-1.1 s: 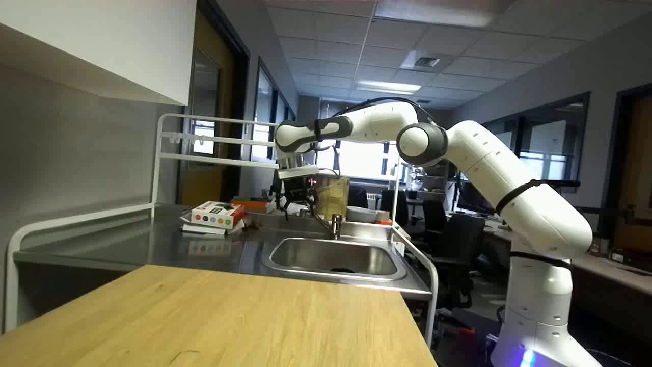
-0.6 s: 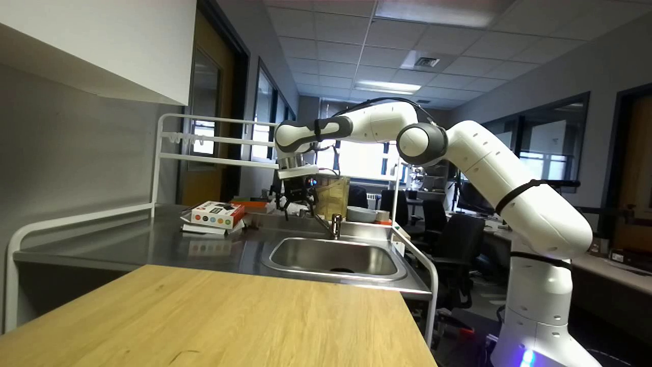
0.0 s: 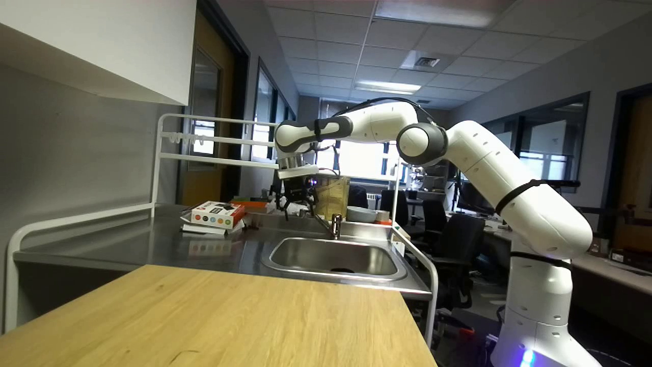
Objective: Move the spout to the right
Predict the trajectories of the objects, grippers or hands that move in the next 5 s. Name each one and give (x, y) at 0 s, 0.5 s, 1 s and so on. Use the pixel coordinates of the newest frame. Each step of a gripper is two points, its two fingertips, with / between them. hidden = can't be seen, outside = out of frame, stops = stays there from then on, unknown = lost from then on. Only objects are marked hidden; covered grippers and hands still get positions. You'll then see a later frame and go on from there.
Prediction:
chrome faucet spout: (314, 219) (314, 219) (314, 219) (314, 219) (314, 219) (316, 220) (320, 222) (324, 224) (329, 226) (333, 228) (336, 228)
gripper: (311, 215)/(288, 220) (310, 217)/(287, 221) (306, 219)/(291, 221) (298, 220)/(296, 221) (298, 221)/(297, 221) (297, 222)/(296, 222) (309, 226)/(309, 226) (317, 234)/(316, 234) (325, 237)/(325, 237) (334, 238)/(333, 238) (336, 239)/(335, 239)

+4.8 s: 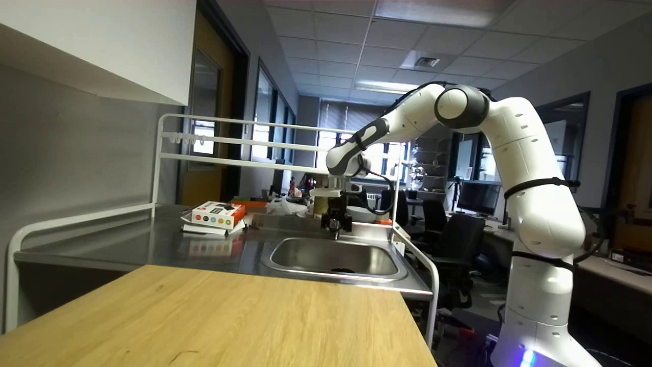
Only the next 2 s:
gripper: (335, 239)/(334, 239) (337, 240)/(336, 240) (337, 240)/(337, 240) (343, 240)/(337, 239) (352, 237)/(335, 236)

